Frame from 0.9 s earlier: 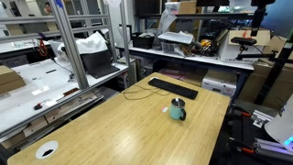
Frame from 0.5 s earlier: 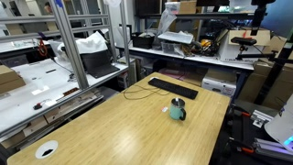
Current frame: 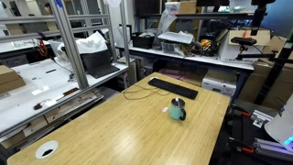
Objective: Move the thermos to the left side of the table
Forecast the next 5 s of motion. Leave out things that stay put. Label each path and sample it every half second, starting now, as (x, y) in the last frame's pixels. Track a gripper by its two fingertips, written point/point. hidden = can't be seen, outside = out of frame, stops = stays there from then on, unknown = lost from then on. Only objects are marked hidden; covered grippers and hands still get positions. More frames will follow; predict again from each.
gripper: (255, 29)/(253, 35) (252, 35)/(249, 40) (239, 51)/(232, 54) (218, 66)/(206, 71) (213, 76)/(197, 81) (212, 77)/(197, 82) (203, 87)/(190, 91) (195, 102)/(185, 106) (191, 107)/(181, 112) (190, 107)/(180, 112) (190, 114)/(178, 118)

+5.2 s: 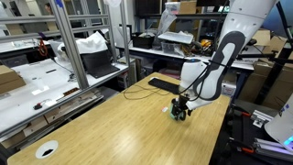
teal thermos mug with black handle: (178, 109) (178, 109) (177, 110) (176, 110) (173, 111) (164, 117) (153, 123) (147, 125) (144, 127) (142, 129) (141, 129)
gripper: (188, 115)/(176, 119) (189, 111)/(177, 115) (188, 111)/(181, 114) (186, 113)/(183, 114) (183, 114)/(180, 115) (174, 120)/(172, 122) (164, 123)/(163, 126) (156, 126)/(156, 129) (155, 124)/(156, 131) (156, 118)/(157, 131) (162, 110)/(161, 121)

